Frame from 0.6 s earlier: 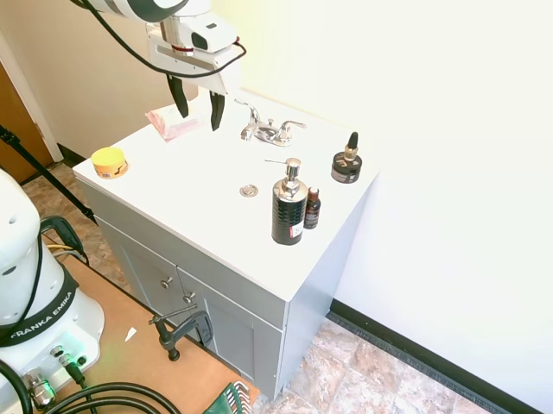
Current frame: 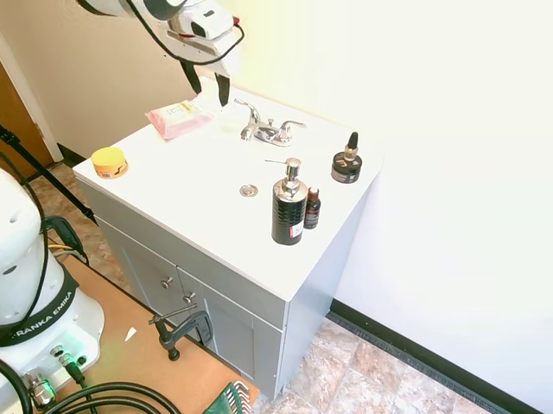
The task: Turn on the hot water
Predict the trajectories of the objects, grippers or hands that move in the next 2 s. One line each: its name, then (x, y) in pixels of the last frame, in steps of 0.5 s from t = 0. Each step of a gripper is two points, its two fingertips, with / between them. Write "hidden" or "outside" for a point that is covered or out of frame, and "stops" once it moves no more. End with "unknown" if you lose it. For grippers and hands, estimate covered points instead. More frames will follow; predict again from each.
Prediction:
robot gripper with black fingers: (199, 92)/(224, 105) (223, 88)/(247, 97) (231, 94)/(254, 102) (234, 103)/(257, 110) (238, 112)/(261, 118)

